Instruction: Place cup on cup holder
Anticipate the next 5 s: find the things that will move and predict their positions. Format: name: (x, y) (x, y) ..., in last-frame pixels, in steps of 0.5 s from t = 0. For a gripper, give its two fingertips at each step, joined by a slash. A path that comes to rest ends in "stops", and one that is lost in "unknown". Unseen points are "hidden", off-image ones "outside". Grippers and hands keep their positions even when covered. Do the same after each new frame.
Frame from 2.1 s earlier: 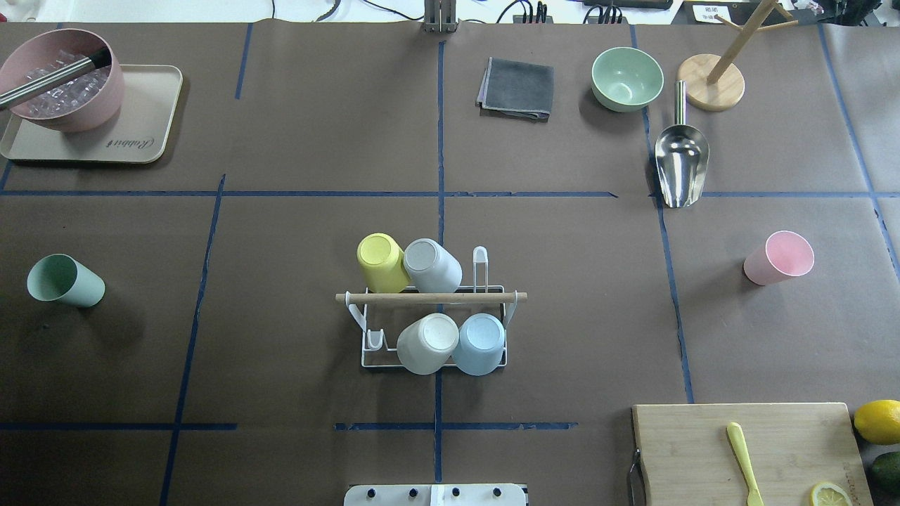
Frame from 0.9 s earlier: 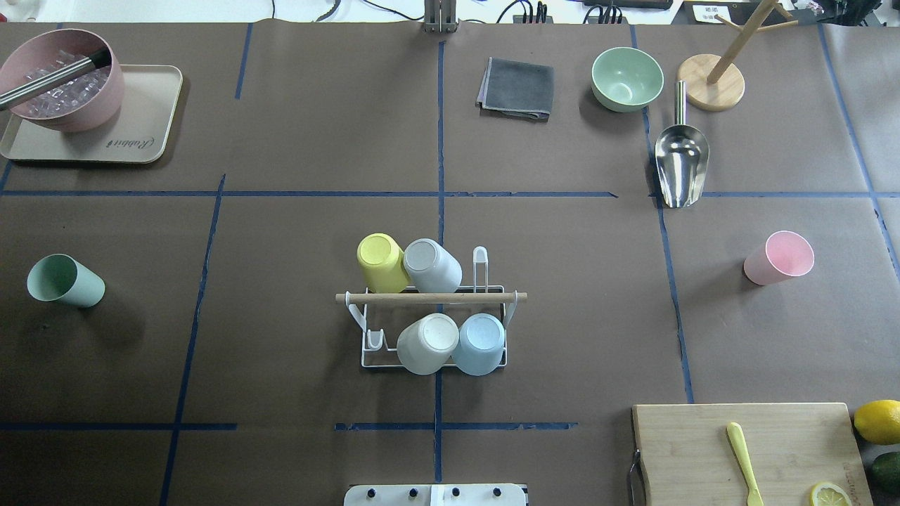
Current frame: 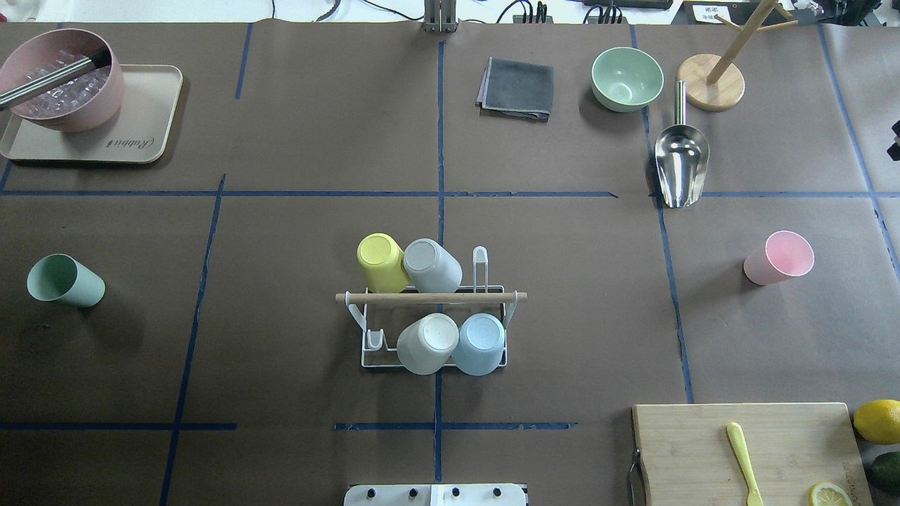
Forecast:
green cup: (66, 281) (66, 281) (66, 281) (66, 281) (66, 281) (66, 281) (66, 281) (66, 282) (66, 283) (67, 265) (67, 248)
robot's left gripper: outside outside/(11, 187) (19, 193)/(70, 205) (38, 230)/(87, 241) (52, 245)/(100, 256) (46, 253)/(98, 261) (51, 270)/(103, 279) (50, 285)/(103, 294) (49, 291)/(98, 298) (53, 298)/(94, 303) (58, 275)/(96, 281)
robot's right gripper: (892, 157)/outside (817, 159)/(868, 159) (787, 178)/(836, 180) (768, 205)/(818, 208) (760, 219)/(810, 221) (747, 237)/(795, 238) (747, 249)/(795, 250) (744, 261)/(791, 261) (747, 268)/(794, 268) (750, 274)/(788, 273) (751, 268)/(786, 268)

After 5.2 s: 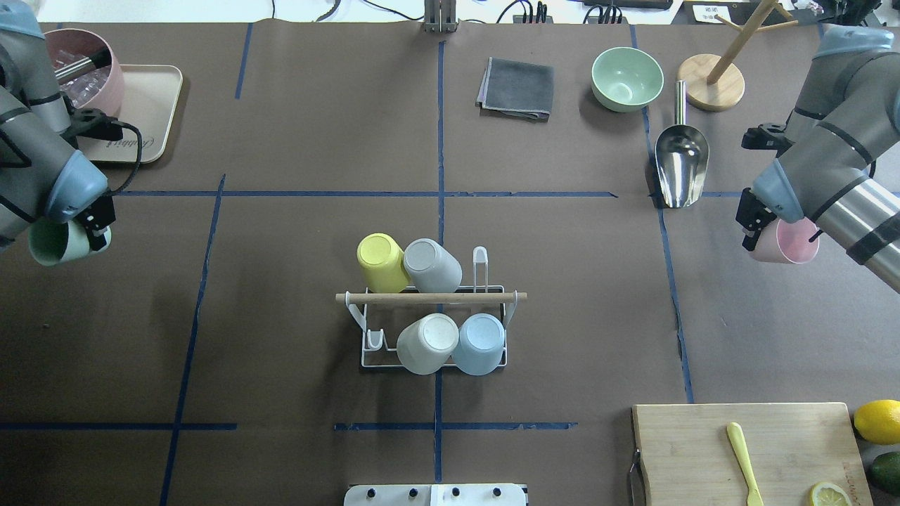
green cup: (67, 239) (99, 186) (132, 142) (151, 109) (174, 97) (254, 135) (307, 222) (355, 314) (366, 353) (376, 335) (376, 329)
pink cup: (783, 239) (764, 201) (730, 175) (705, 152) (688, 122) (666, 94) (624, 72) (579, 51) (530, 43) (498, 77) (473, 122)
robot's left gripper: (62, 243)/(98, 251) (98, 180)/(126, 194) (136, 133)/(157, 154) (158, 98)/(174, 129) (183, 85)/(196, 124) (268, 121)/(279, 168) (345, 181)/(359, 233) (372, 286)/(388, 340) (379, 327)/(394, 378) (387, 308)/(406, 357) (383, 303)/(403, 348)
robot's right gripper: (748, 251)/(783, 249) (728, 211)/(763, 206) (694, 186)/(724, 175) (671, 170)/(696, 153) (656, 138)/(676, 115) (635, 110)/(653, 82) (609, 74)/(628, 43) (552, 64)/(574, 32) (498, 47)/(524, 17) (466, 80)/(490, 51) (444, 132)/(466, 97)

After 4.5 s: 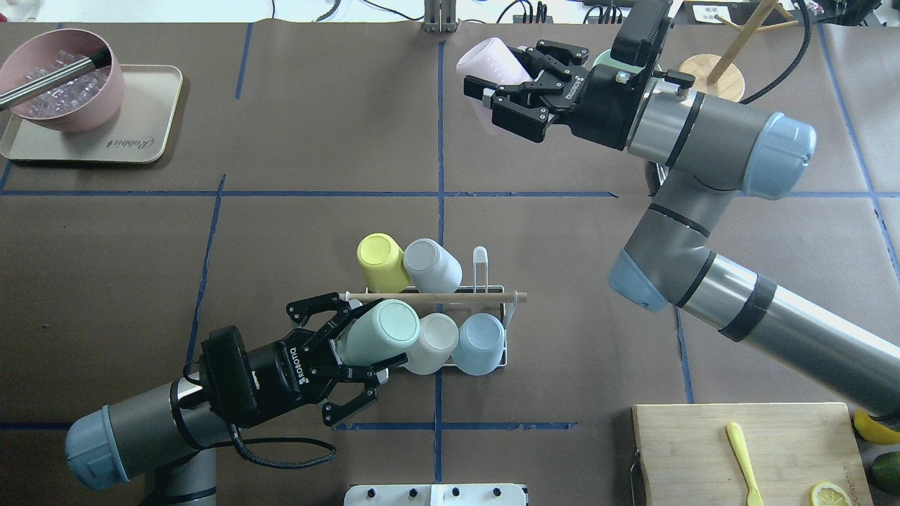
green cup: (377, 333) (376, 328) (374, 334) (373, 342) (372, 349) stops
pink cup: (495, 80) (471, 126) (469, 159) (470, 189) (471, 220) (471, 233) (478, 250) (485, 261) stops
robot's left gripper: (387, 308)/(406, 356) (383, 302)/(402, 348) (376, 301)/(396, 343) (374, 301)/(394, 343) (360, 294)/(388, 354) (349, 269)/(380, 331) (336, 210)/(374, 270) (298, 172)/(342, 226) (208, 136)/(251, 183) (135, 165)/(180, 201) (33, 163)/(91, 189)
robot's right gripper: (465, 83)/(489, 54) (441, 138)/(463, 103) (421, 201)/(441, 161) (428, 245)/(445, 205) (443, 246)/(459, 206) (451, 253)/(465, 213) (445, 261)/(460, 215) (451, 261)/(469, 206) (468, 166)/(489, 113) (486, 109)/(514, 65) (525, 94)/(561, 60)

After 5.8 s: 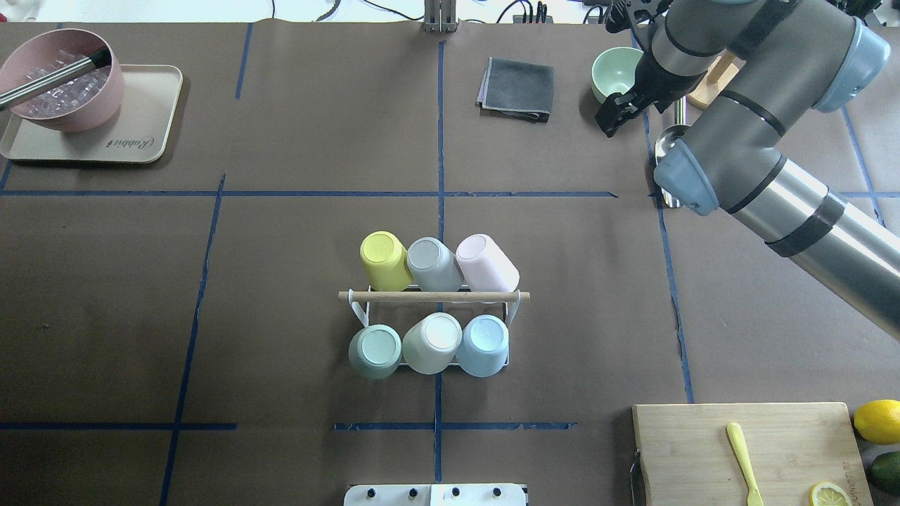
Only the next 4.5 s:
robot's right gripper: (607, 132)/(655, 109) (684, 133)/(734, 115) (831, 140)/(887, 137) outside outside outside stops

